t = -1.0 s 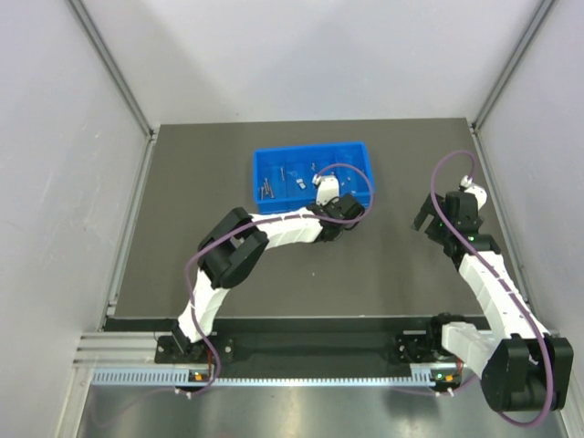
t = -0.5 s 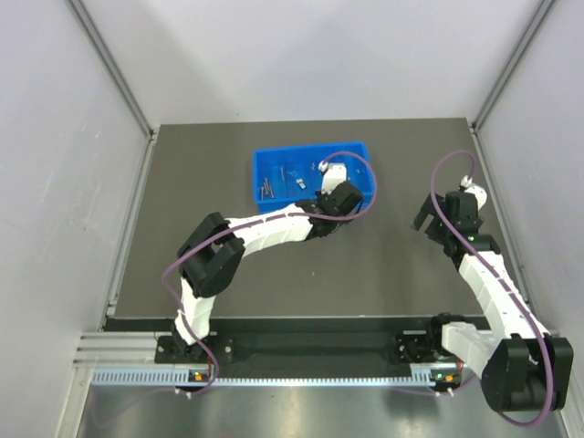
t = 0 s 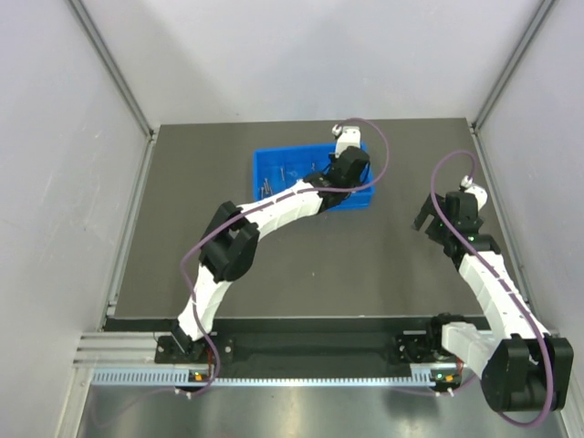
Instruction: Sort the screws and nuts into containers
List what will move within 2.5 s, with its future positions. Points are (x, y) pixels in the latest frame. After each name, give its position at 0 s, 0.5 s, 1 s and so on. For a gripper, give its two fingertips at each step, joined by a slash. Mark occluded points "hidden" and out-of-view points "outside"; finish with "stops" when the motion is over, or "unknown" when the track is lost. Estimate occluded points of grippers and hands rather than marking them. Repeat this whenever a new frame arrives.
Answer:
robot's left gripper: (349, 171)/(351, 171) (328, 168)/(356, 172) (213, 171)/(242, 161) (192, 236)/(215, 219) (188, 249)/(209, 232) (186, 250)/(209, 232)
robot's right gripper: (419, 221)/(449, 236) (412, 218)/(441, 231) (418, 197)/(448, 208) (411, 221)/(438, 231) (406, 222)/(432, 232) (405, 223)/(431, 232)

